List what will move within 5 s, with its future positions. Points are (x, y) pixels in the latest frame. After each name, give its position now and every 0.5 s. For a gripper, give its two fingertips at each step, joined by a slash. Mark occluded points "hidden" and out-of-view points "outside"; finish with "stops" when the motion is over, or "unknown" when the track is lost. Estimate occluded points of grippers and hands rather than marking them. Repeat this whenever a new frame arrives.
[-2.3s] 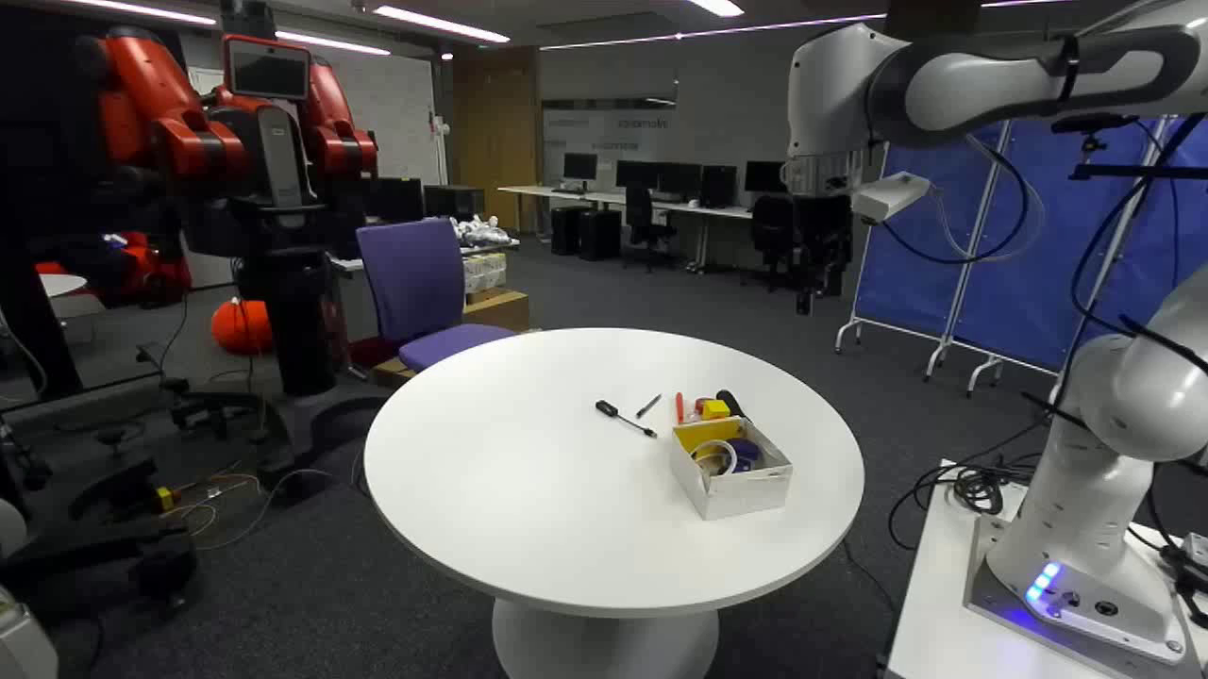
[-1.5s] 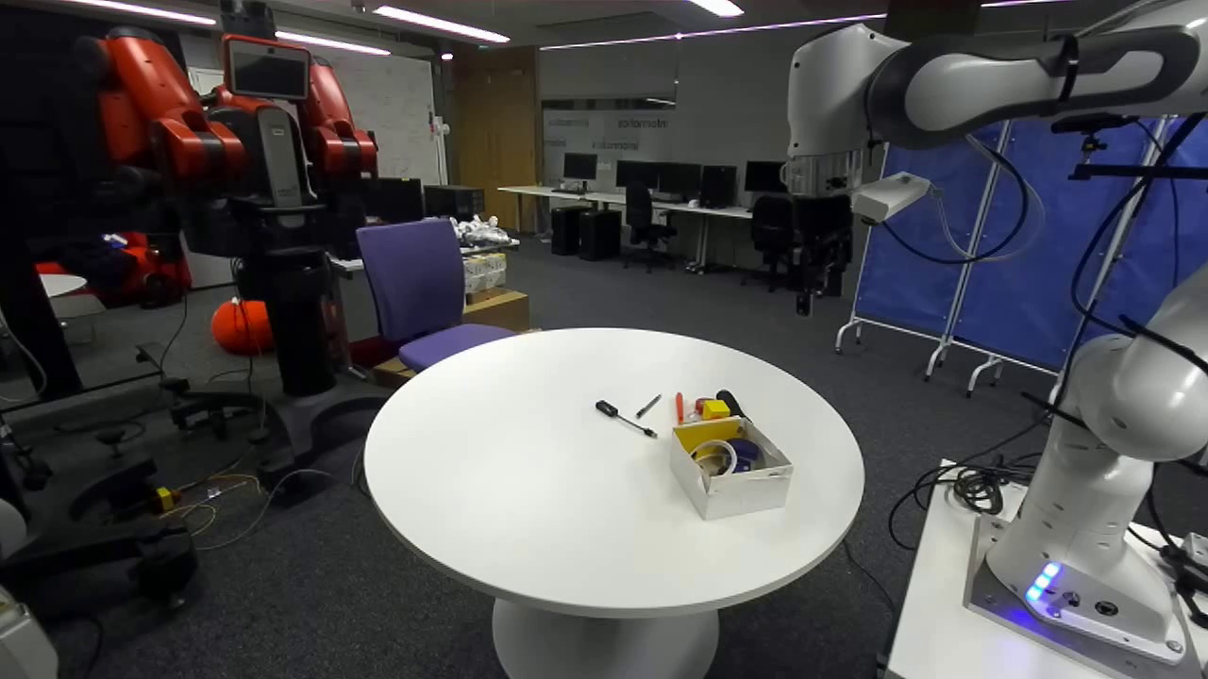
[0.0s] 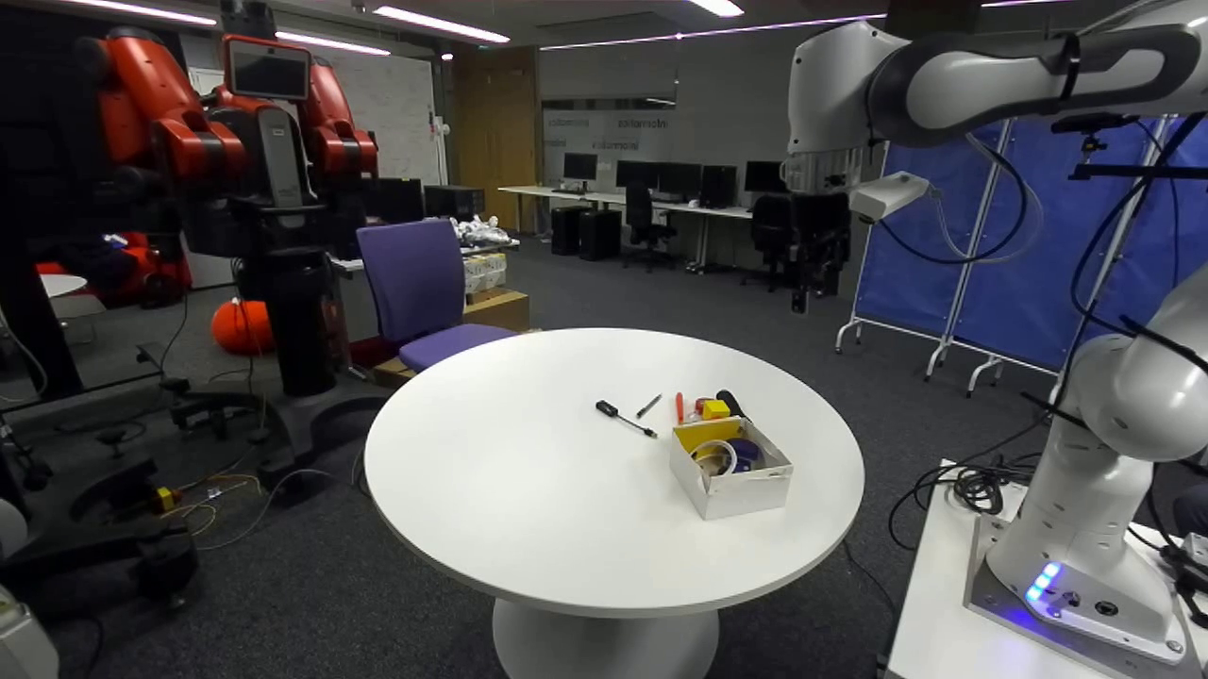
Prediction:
gripper: (828, 295)/(800, 315) (818, 275)/(782, 284) (811, 272)/(772, 274) (798, 293)/(761, 291) (786, 316)/(750, 312) (785, 316)/(749, 311) (770, 325)/(734, 319) (779, 358)/(743, 357) (783, 371)/(749, 376) (777, 370)/(744, 374) (760, 376)/(727, 377)

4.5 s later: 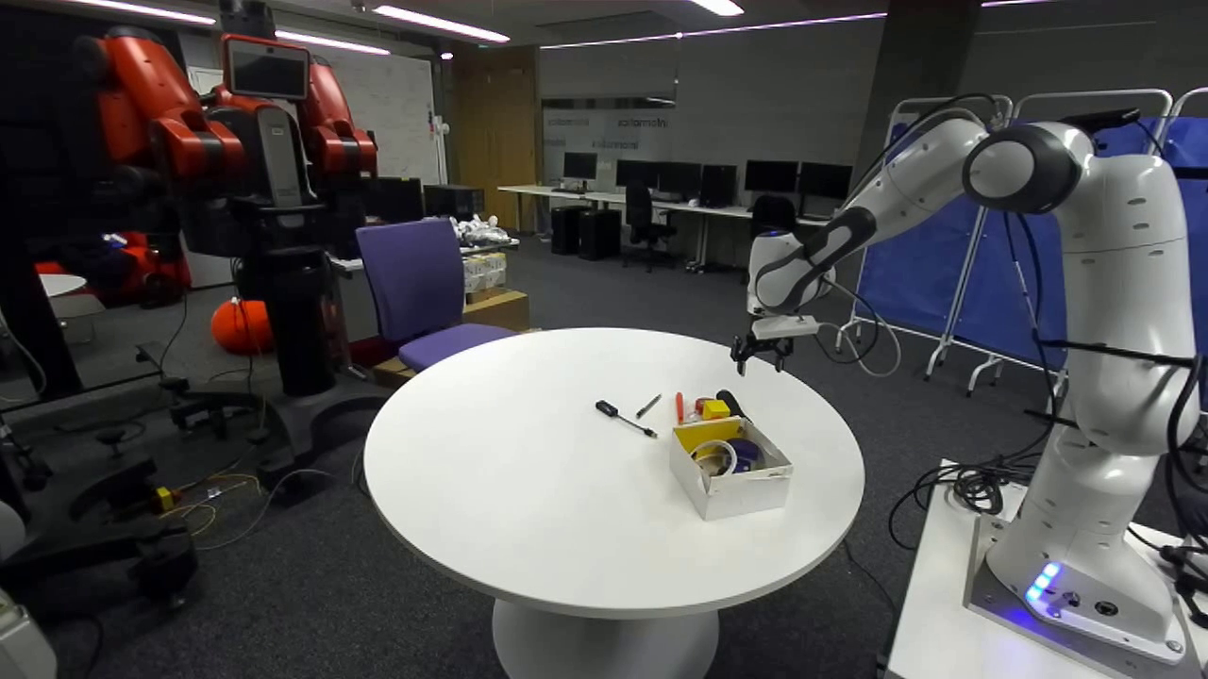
yellow block: (715, 411) (715, 411) (715, 411) (715, 411) (715, 411) (717, 411) (723, 409) (729, 407) (739, 411) (749, 422) (746, 427)
gripper: (777, 370)/(743, 374) (760, 377)/(727, 378) (749, 395)/(716, 394) (742, 405)/(710, 404) (736, 412)/(708, 411) (721, 409)/(703, 409) (716, 393)/(697, 394) (725, 391)/(706, 391) (748, 408)/(726, 409) (759, 419)/(737, 421) (770, 413)/(733, 416)

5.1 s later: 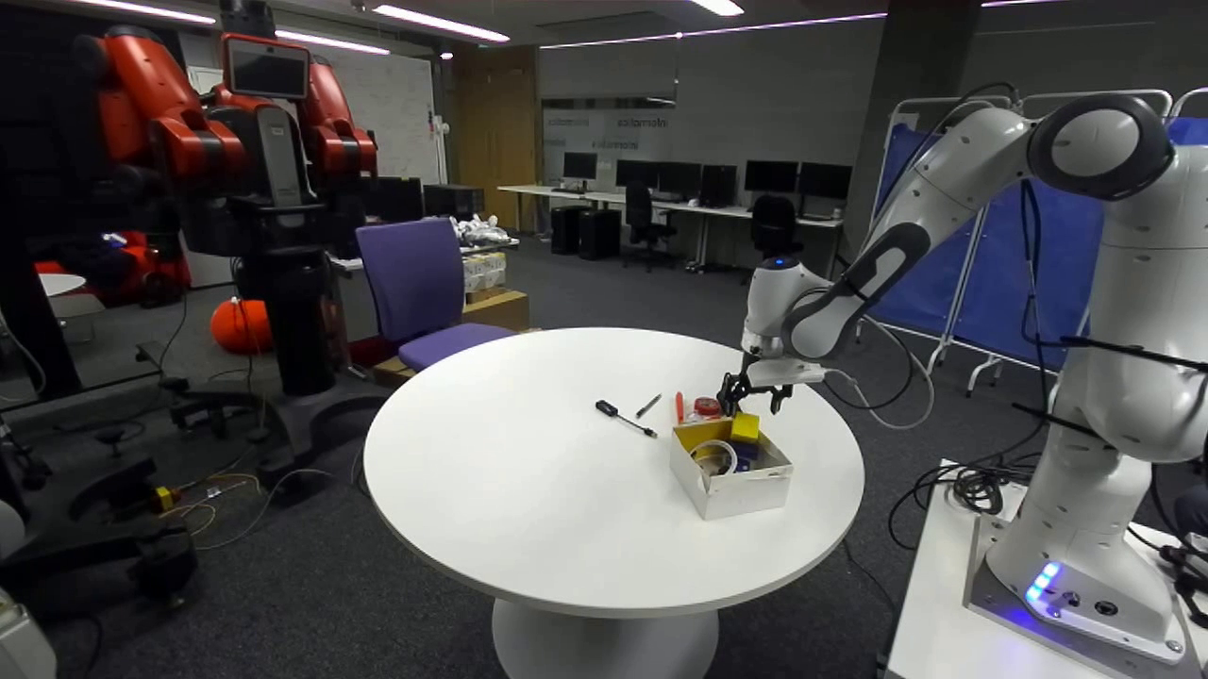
yellow block: (746, 428) (727, 435) (710, 454) stops
red block: (713, 426) (713, 426) (713, 426) (713, 426) (713, 426) (713, 426) (713, 426) (713, 426) (713, 426) (711, 416) (704, 390)
gripper: (771, 412)/(733, 415) (770, 395)/(733, 395) (769, 378)/(732, 374) (768, 391)/(732, 388) (752, 407)/(718, 403) (741, 413)/(707, 410) (737, 422)/(703, 422) (731, 421)/(700, 423) (725, 422)/(705, 423) (723, 414)/(702, 415) (712, 374)/(691, 372)

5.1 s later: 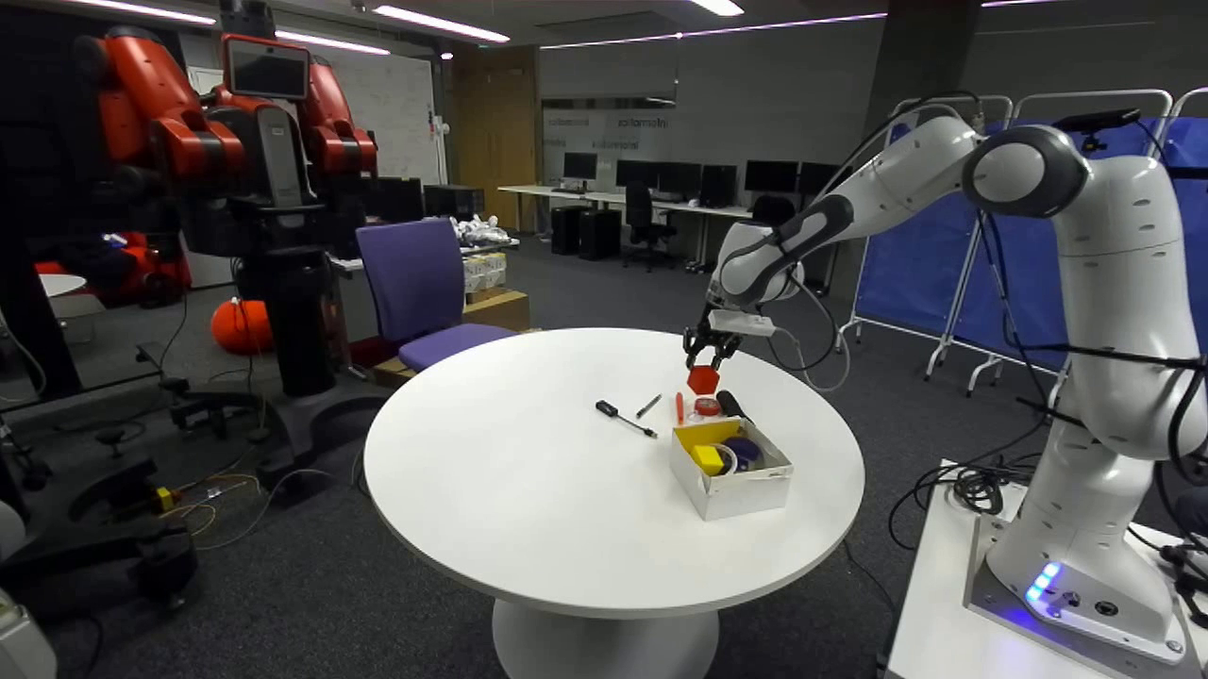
red block: (702, 381) (709, 406) (714, 435) (719, 462) stops
gripper: (711, 370)/(691, 368) (716, 395)/(695, 395) (729, 415)/(699, 417) (745, 401)/(706, 402) (748, 374)/(710, 374) (735, 383)/(700, 384) (729, 386)/(693, 387) (717, 401)/(682, 397) (715, 411)/(679, 408) (713, 418)/(677, 416) (713, 429)/(677, 429)

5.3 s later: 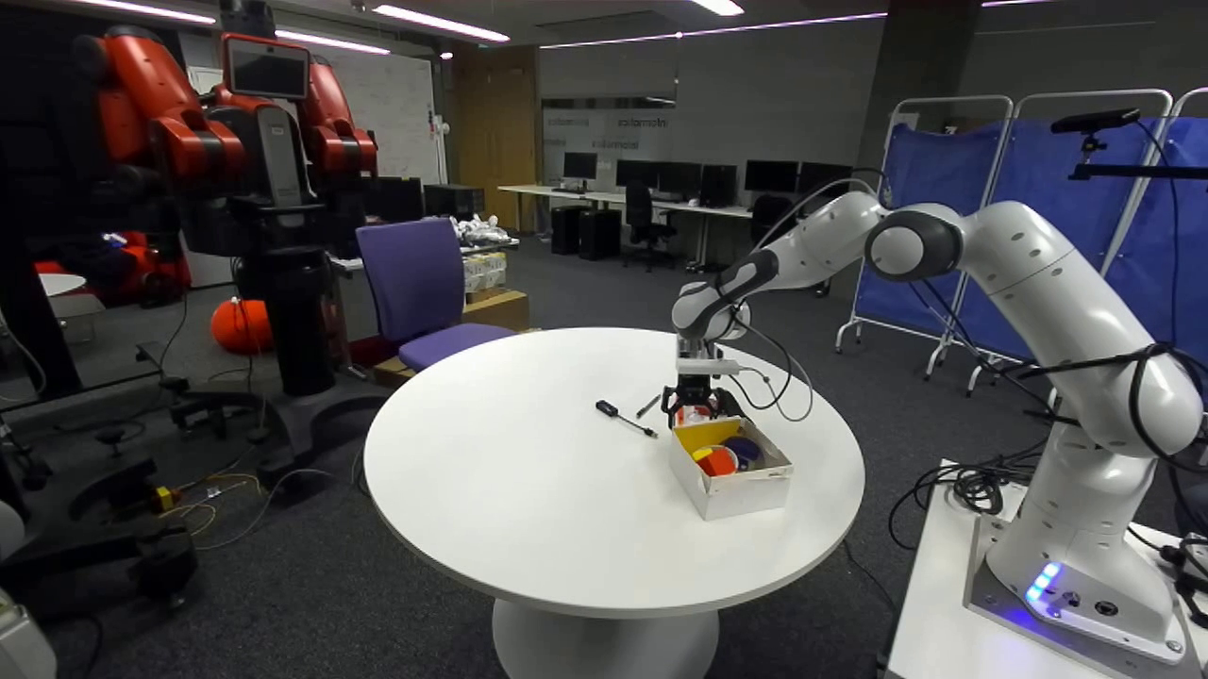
green block: hidden hidden hidden hidden hidden hidden (708, 394) (712, 413) (720, 443) stops
gripper: (712, 431)/(676, 431) (708, 432)/(672, 432) (704, 440)/(676, 440) (699, 440)/(678, 441) (690, 421)/(669, 422) (673, 377)/(653, 377) (702, 383)/(679, 384) (731, 407)/(708, 410) (745, 407)/(705, 413) (760, 381)/(721, 385) (774, 361)/(738, 359)

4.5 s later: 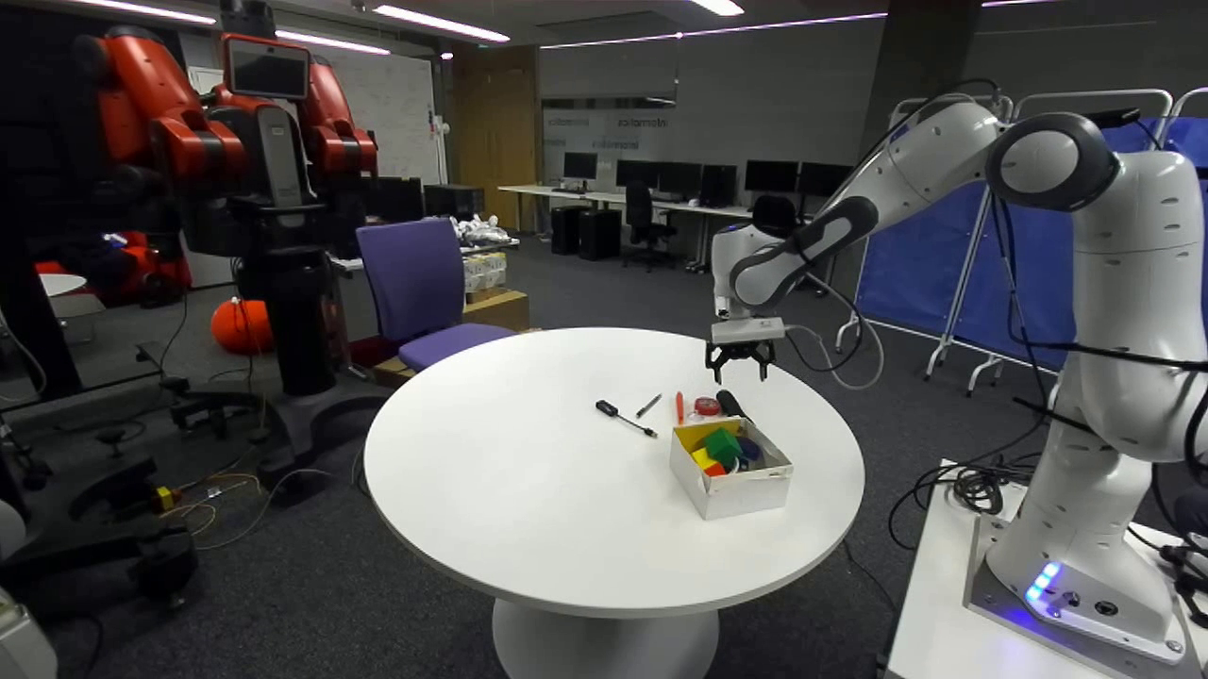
black oblong tool: (730, 405) (730, 405) (730, 405) (730, 405) (730, 405) (730, 405) (727, 404) (716, 394) (713, 387) (712, 417) (714, 441)
gripper: (761, 379)/(722, 382) (774, 361)/(738, 359) (777, 384)/(743, 383) (768, 404)/(734, 404) (758, 413)/(725, 415) (747, 418)/(725, 419) (740, 416)/(722, 418) (722, 392)/(703, 393) (718, 382)/(697, 385) (716, 412)/(695, 416) (718, 438)/(696, 443)

